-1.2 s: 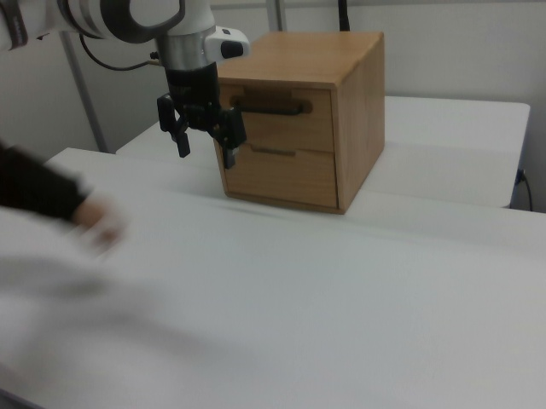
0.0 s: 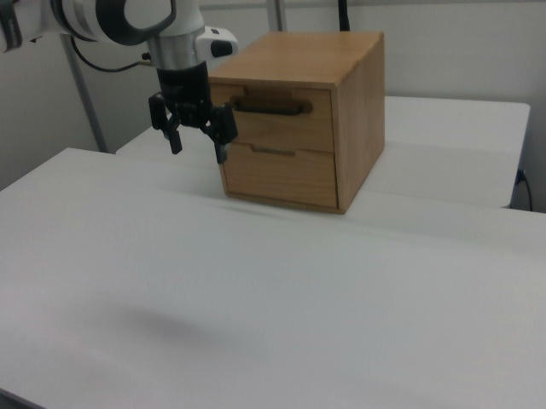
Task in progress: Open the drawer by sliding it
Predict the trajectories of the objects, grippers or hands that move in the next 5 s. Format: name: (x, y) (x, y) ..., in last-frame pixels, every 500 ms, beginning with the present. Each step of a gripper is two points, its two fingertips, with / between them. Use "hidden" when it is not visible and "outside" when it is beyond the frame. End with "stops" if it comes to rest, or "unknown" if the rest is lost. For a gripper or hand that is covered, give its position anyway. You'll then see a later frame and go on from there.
wooden drawer with black handle: (273, 116) (273, 116) (273, 116) (273, 116) (273, 116) (273, 116) (275, 118) (273, 123) (263, 137) (257, 144) (251, 151)
gripper: (221, 161)/(180, 153) (217, 134)/(185, 112) (233, 118)/(230, 80) (242, 122)/(241, 85) (254, 119)/(254, 92) (259, 124)/(260, 100) (264, 116)/(264, 109) (265, 122)/(265, 115) (246, 143)/(246, 135) (234, 157)/(234, 150) (216, 168)/(216, 154)

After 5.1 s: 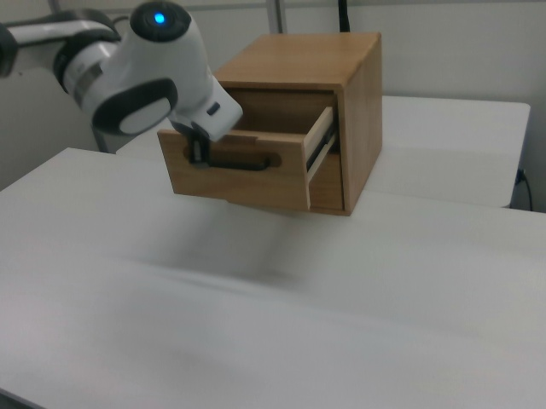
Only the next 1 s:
gripper: (206, 163)/(204, 138) (184, 164)/(154, 135) (180, 168)/(141, 159)

